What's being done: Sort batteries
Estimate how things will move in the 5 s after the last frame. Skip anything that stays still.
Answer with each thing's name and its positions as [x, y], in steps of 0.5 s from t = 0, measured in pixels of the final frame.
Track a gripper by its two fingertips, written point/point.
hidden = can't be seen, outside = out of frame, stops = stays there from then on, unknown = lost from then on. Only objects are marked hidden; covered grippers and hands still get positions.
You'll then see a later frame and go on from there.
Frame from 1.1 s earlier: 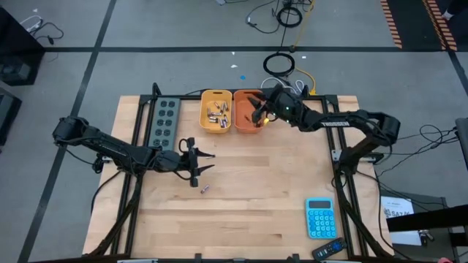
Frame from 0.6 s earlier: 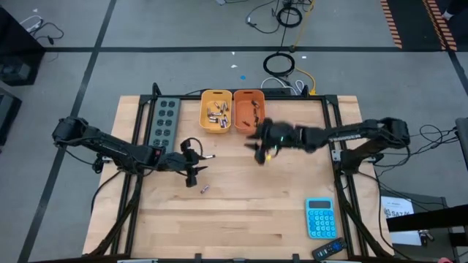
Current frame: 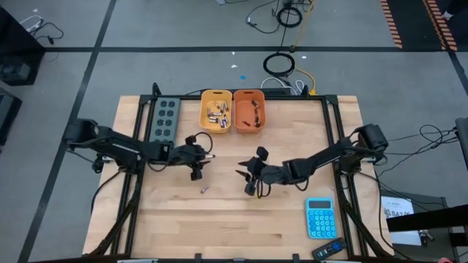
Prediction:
silver and purple battery: [210, 156] hidden hidden [211, 112] [212, 112] stops
silver and purple battery: [205, 189] [205, 189] [205, 189] [205, 189] [205, 189] [205, 189] [205, 189] hidden hidden hidden [215, 122]
robot's left gripper: [209, 154]/[210, 162] [210, 152]/[212, 159] [211, 158]/[211, 159] [219, 129]/[219, 130] [212, 107]/[217, 116] [202, 173]/[203, 181] [203, 181]/[205, 189] [203, 182]/[204, 189] [210, 165]/[210, 166] [217, 117]/[219, 120] [217, 123]/[220, 132]
robot's right gripper: [236, 170]/[238, 164] [235, 171]/[238, 166] [237, 172]/[239, 166] [239, 170]/[242, 164] [239, 170]/[241, 164] [240, 172]/[243, 166] [240, 172]/[243, 166] [240, 172]/[243, 166] [240, 172]/[243, 166] [241, 172]/[243, 166] [251, 167]/[253, 162]

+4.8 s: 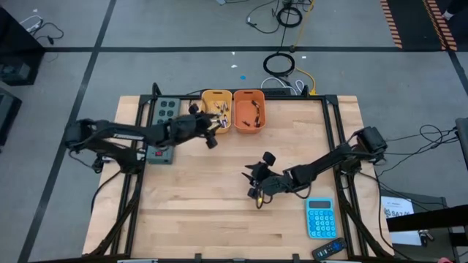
robot's left gripper: [217, 115]/[222, 123] [204, 132]/[207, 139] [187, 127]/[189, 129] [181, 126]/[182, 126] [180, 130]/[180, 130] [181, 135]/[181, 135] stops
robot's right gripper: [242, 173]/[244, 167] [263, 151]/[263, 151] [284, 130]/[284, 130] [294, 127]/[294, 127] [303, 124]/[303, 124] stops

